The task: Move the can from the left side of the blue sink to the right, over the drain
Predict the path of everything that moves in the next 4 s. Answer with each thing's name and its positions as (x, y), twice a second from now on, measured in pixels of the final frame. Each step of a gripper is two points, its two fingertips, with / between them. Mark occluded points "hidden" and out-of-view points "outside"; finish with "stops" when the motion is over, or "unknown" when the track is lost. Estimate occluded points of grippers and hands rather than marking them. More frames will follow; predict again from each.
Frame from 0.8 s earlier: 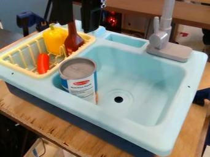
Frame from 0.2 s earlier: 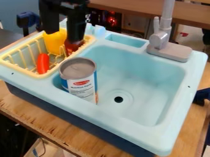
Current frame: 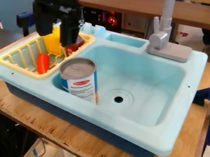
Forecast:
blue and white can: (79, 83) (79, 83) (79, 83) (79, 83) (80, 84) (82, 85) (95, 90) (112, 96) (116, 98)
black robot gripper: (46, 34)/(67, 45) (39, 38)/(59, 50) (36, 41)/(54, 55) (39, 45)/(54, 61) (44, 46)/(59, 62) (52, 47)/(65, 62) (67, 51)/(80, 67) (84, 56)/(97, 72) (76, 51)/(93, 68)

